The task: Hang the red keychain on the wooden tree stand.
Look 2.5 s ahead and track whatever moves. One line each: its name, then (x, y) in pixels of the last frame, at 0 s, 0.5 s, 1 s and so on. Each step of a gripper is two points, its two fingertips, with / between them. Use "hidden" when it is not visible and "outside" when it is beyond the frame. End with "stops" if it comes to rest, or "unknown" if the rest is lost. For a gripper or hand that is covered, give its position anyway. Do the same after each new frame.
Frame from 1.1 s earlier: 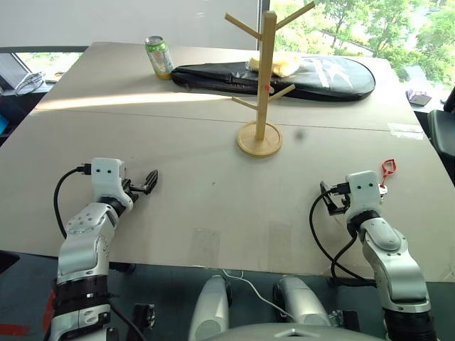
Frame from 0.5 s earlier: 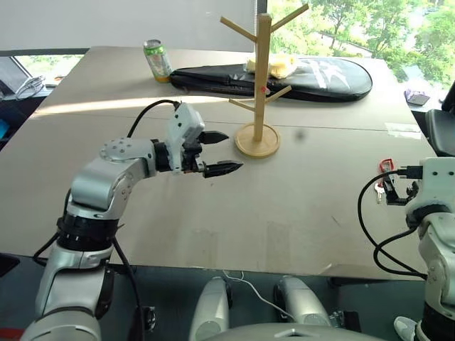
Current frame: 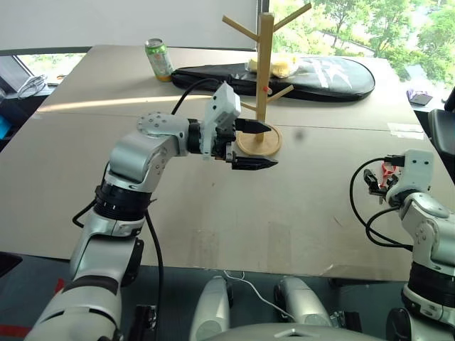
red keychain with keys: (385, 180) (385, 180) (382, 178) (355, 166) (291, 117) (284, 108)
left gripper: (272, 129)/(279, 163) (271, 129)/(277, 163) (269, 131)/(276, 165) (245, 134)/(259, 161) (210, 121)/(233, 138) (204, 113)/(229, 130)
right gripper: (366, 170)/(406, 173) (366, 170)/(403, 175) (379, 177)/(385, 177) (353, 167)/(357, 165) (292, 116)/(296, 112) (284, 107)/(288, 103)

